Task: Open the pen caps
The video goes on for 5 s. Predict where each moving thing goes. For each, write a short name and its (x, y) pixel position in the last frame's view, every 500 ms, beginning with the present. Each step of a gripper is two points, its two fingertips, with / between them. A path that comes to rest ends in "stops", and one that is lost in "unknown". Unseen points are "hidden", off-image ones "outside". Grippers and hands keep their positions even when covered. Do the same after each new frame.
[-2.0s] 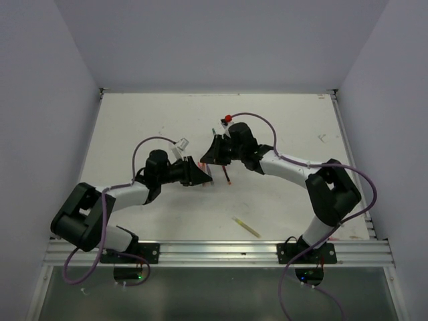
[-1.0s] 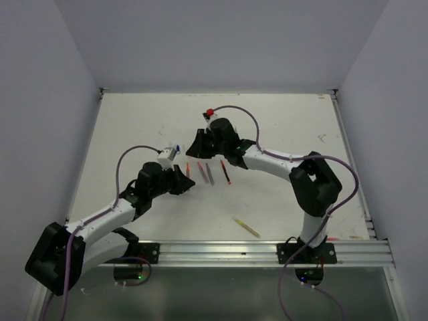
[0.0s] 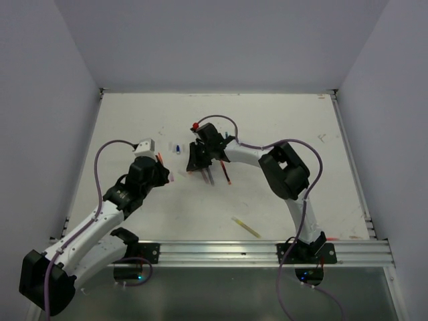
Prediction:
orange highlighter: (163, 164) (163, 164) (164, 164) (174, 166) (187, 167) (197, 167) (204, 167) stops
orange cap: (190, 171) (185, 175) (181, 177) (181, 177) hidden hidden hidden hidden hidden hidden hidden
yellow highlighter: (247, 227) (247, 227) (247, 227) (247, 227) (247, 227) (247, 227) (247, 227) (247, 227) (245, 231) (235, 215) (218, 201)
yellow cap: (236, 220) (236, 220) (236, 220) (236, 220) (236, 220) (236, 220) (236, 220) (236, 220) (235, 224) (228, 206) (212, 191)
robot's left gripper: (166, 170)/(167, 170) (167, 171)/(168, 171) (168, 171)/(169, 171) (175, 173)/(176, 173) (192, 178)/(193, 178) (200, 173)/(202, 172) (199, 175)/(204, 174) (199, 177)/(204, 175) (198, 174)/(204, 173) (201, 172)/(208, 171) (203, 178)/(210, 176)
robot's right gripper: (188, 170)/(190, 170) (183, 174)/(185, 174) (177, 175)/(183, 174) (192, 167)/(200, 166) (229, 176)/(239, 173) (241, 202)/(252, 199) (237, 216)/(248, 211) (238, 223)/(249, 218) (241, 231)/(245, 229) (236, 220)/(236, 220) (215, 200)/(215, 200)

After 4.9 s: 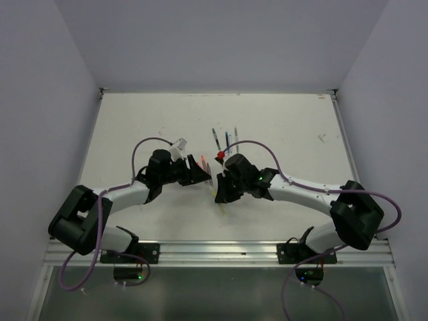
yellow highlighter: (219, 201) (213, 196) (208, 193) (208, 188) (226, 186) (236, 177) stops
yellow cap: (213, 191) (207, 186) (204, 182) (203, 176) (183, 163) (164, 178) (161, 183) (163, 183) (166, 183) (166, 183) hidden
robot's left gripper: (203, 178)/(210, 176) (204, 178)/(210, 176) (208, 177)/(209, 177) (206, 174)/(207, 174) (186, 152)/(186, 152) (161, 177)/(162, 177) (160, 182)/(160, 182) (160, 178)/(165, 176) (156, 181)/(164, 178) (168, 180)/(179, 178) (181, 183)/(191, 182)
robot's right gripper: (217, 201)/(217, 201) (209, 194)/(209, 193) (207, 192)/(207, 192) (204, 191)/(204, 191) (221, 190)/(222, 190) (235, 171)/(236, 171) (234, 174)/(235, 173) (231, 173)/(237, 172) (248, 156)/(264, 157) (295, 183)/(312, 195) (311, 208)/(322, 227)

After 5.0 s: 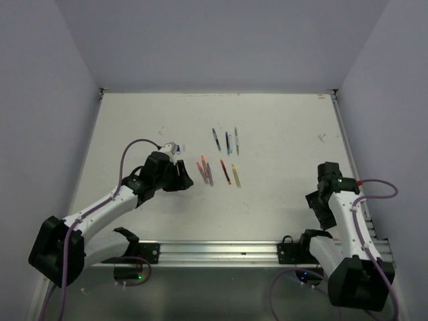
slim pink pen: (321, 238) hidden hidden (321, 238) (321, 238) (321, 238) (321, 238) (321, 236) (318, 222) (318, 217) (319, 214)
robot's left gripper: (182, 183)/(192, 182) (187, 177)/(198, 177) (204, 181)/(215, 183) (251, 188)/(252, 188) (288, 214)/(288, 214) (305, 232)/(305, 232) (302, 241)/(302, 241) (301, 238)/(301, 238) (294, 223)/(295, 223) (288, 212)/(291, 219) (292, 196)/(294, 210)
robot's right gripper: (312, 208)/(323, 227) (320, 210)/(326, 229) (320, 208)/(322, 226) (319, 169)/(329, 184) (313, 158)/(323, 172) (312, 150)/(322, 164) (311, 148)/(321, 163) (309, 148)/(319, 163) (309, 146)/(318, 161) (307, 166)/(318, 182) (320, 135)/(331, 152)

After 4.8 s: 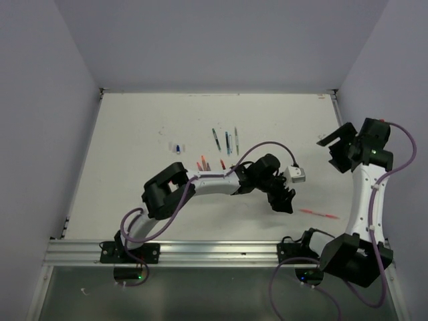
slim pink pen: (319, 214) (319, 215) (319, 217) (320, 216) (303, 204) (276, 173) (248, 151) (231, 146) (226, 141) (228, 143) (226, 145)
robot's left gripper: (290, 200)/(292, 211) (296, 200)/(295, 215) (306, 202)/(303, 218) (309, 208)/(307, 217) (301, 211)/(301, 211) (265, 167)/(265, 167) (234, 162)/(234, 162) (223, 153)/(223, 153) (219, 152)/(221, 153) (205, 154)/(216, 159) (215, 162)/(224, 168)
robot's right gripper: (319, 143)/(330, 160) (317, 135)/(327, 152) (316, 132)/(325, 149) (315, 131)/(325, 148) (313, 132)/(323, 149) (300, 131)/(310, 144) (268, 130)/(279, 141) (233, 138)/(241, 146) (219, 138)/(220, 138) (222, 140)/(223, 141) (219, 141)/(220, 142)

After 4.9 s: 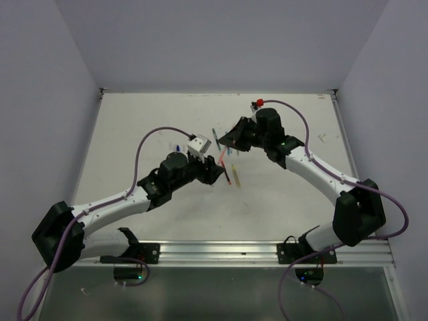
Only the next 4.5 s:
slim pink pen: (227, 145) (218, 143) (209, 140) (202, 138) (219, 98) (245, 120) (251, 130) (250, 136) (248, 139) (245, 139)
robot's left gripper: (215, 162)/(224, 168) (220, 164)/(221, 164) (207, 163)/(207, 163) (201, 161)/(202, 161) (202, 179)/(202, 179) (168, 152)/(169, 152) (155, 150)/(155, 150) (159, 143)/(161, 142) (165, 144)/(167, 143) (162, 144)/(168, 142)
robot's right gripper: (220, 141)/(221, 142) (216, 139)/(218, 139) (204, 137)/(205, 138) (195, 136)/(196, 137) (213, 92)/(214, 92) (244, 113)/(246, 113) (250, 136)/(252, 137) (246, 138)/(248, 138) (243, 137)/(245, 137) (240, 134)/(247, 136)

